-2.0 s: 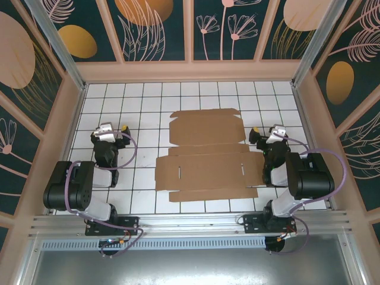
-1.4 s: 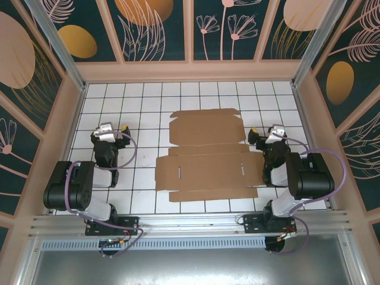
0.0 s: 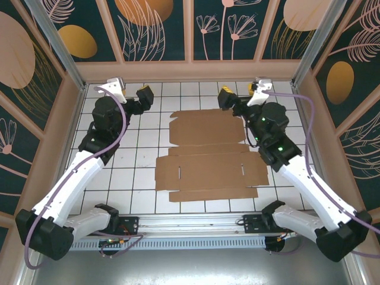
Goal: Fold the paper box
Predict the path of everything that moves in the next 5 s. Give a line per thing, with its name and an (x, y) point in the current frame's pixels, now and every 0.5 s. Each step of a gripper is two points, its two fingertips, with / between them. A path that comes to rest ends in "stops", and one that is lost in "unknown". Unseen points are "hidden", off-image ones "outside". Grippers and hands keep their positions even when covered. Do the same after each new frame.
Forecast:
brown cardboard box blank: (210, 157) (210, 157) (209, 155) (203, 150) (197, 145) (197, 145) (197, 145) (196, 144) (197, 141) (199, 136) (237, 100)
robot's left gripper: (125, 91)/(147, 87) (174, 131)/(177, 130) (194, 147)/(194, 147) (182, 142)/(182, 142) (177, 128)/(177, 128) (164, 132)/(164, 132) (162, 138)/(162, 138) (162, 139)/(162, 139) (162, 138)/(163, 138) (162, 129)/(162, 129) (151, 103)/(153, 102)
robot's right gripper: (224, 87)/(248, 86) (227, 140)/(242, 143) (232, 159)/(234, 159) (220, 145)/(225, 147) (241, 129)/(251, 139) (239, 153)/(248, 167) (239, 154)/(246, 167) (241, 149)/(246, 161) (245, 146)/(246, 150) (249, 138)/(249, 138) (276, 81)/(276, 81)

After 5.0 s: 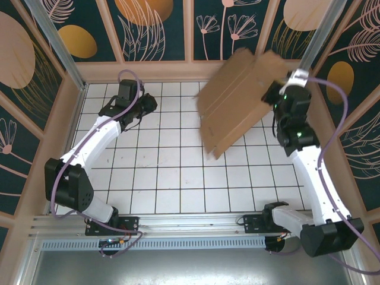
brown cardboard box blank: (237, 100) (232, 115) (227, 129) (222, 140) (220, 137) (216, 137) (207, 140) (198, 142) (196, 142) (185, 138) (181, 137)
robot's left gripper: (151, 103)/(153, 102) (133, 97)/(136, 96) (136, 95)/(139, 93) (197, 143)/(197, 143) (197, 148)/(197, 148) (186, 128)/(186, 128) (194, 114)/(194, 114) (185, 113)/(185, 113) (178, 130)/(178, 130) (180, 116)/(180, 116) (186, 120)/(186, 120)
robot's right gripper: (276, 83)/(276, 83) (188, 94)/(188, 94) (169, 137)/(183, 131) (235, 117)/(235, 117) (233, 131)/(234, 132) (230, 135)/(232, 135) (194, 155)/(198, 156) (227, 137)/(228, 137) (229, 144)/(229, 145) (197, 157)/(197, 157) (188, 149)/(193, 149)

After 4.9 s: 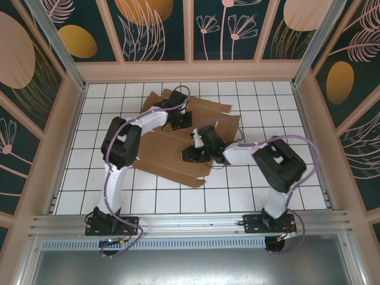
brown cardboard box blank: (181, 137) (182, 137) (183, 138) (184, 141) (185, 143) (187, 144) (189, 145) stops
robot's left gripper: (189, 124)/(189, 124) (181, 115)/(182, 115) (176, 131)/(176, 131) (172, 137)/(172, 137) (178, 121)/(185, 118) (187, 129)/(191, 126) (185, 127)/(186, 127) stops
robot's right gripper: (182, 157)/(186, 157) (202, 131)/(207, 132) (197, 158)/(200, 158) (205, 153)/(208, 154) (213, 160)/(216, 160) (214, 161)/(218, 162) (215, 117)/(222, 119) (219, 96)/(229, 100) (214, 101)/(223, 105) (216, 101)/(220, 102) (208, 102)/(211, 102)

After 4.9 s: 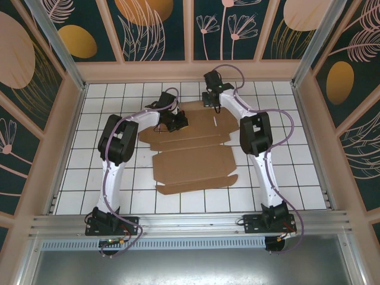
robot's right gripper: (209, 102)/(211, 102) (205, 102)/(209, 102) (212, 103)/(222, 104) (220, 123)/(231, 126) (221, 136)/(230, 139) (218, 135)/(222, 136) (218, 142)/(220, 141) (215, 143)/(218, 142) (210, 138)/(217, 135) (226, 109)/(238, 111) (229, 116)/(238, 122)

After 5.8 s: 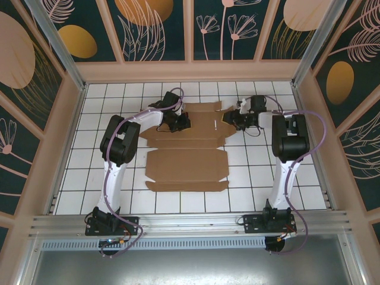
robot's left gripper: (189, 127)/(189, 127) (188, 127)/(189, 127) (188, 127)/(188, 127) (188, 127)/(188, 126) (188, 126)/(188, 126) (187, 126)/(188, 126) (187, 126)/(187, 126) (192, 124)/(193, 123) (152, 113)/(161, 107) (128, 116)/(140, 107) (132, 116)/(142, 109)
robot's right gripper: (221, 120)/(225, 123) (216, 117)/(220, 118) (198, 118)/(205, 117) (195, 120)/(203, 119) (216, 114)/(217, 114) (222, 120)/(222, 120) (217, 120)/(223, 116) (207, 104)/(221, 103) (193, 121)/(210, 118) (186, 130)/(203, 125) (190, 130)/(205, 126)

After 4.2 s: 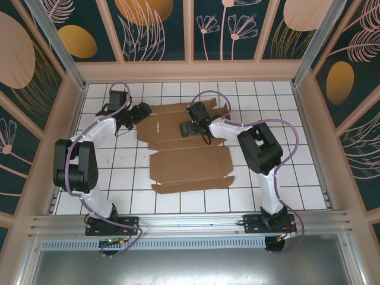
robot's left gripper: (138, 120)/(149, 111) (130, 116)/(141, 107) (134, 100)/(145, 94) (145, 108)/(156, 103) (150, 109)/(159, 105) (156, 109)/(164, 104) (156, 106)/(165, 101) (158, 103)/(165, 98) (160, 105)/(168, 99) (159, 104)/(167, 98) (148, 132)/(158, 125)

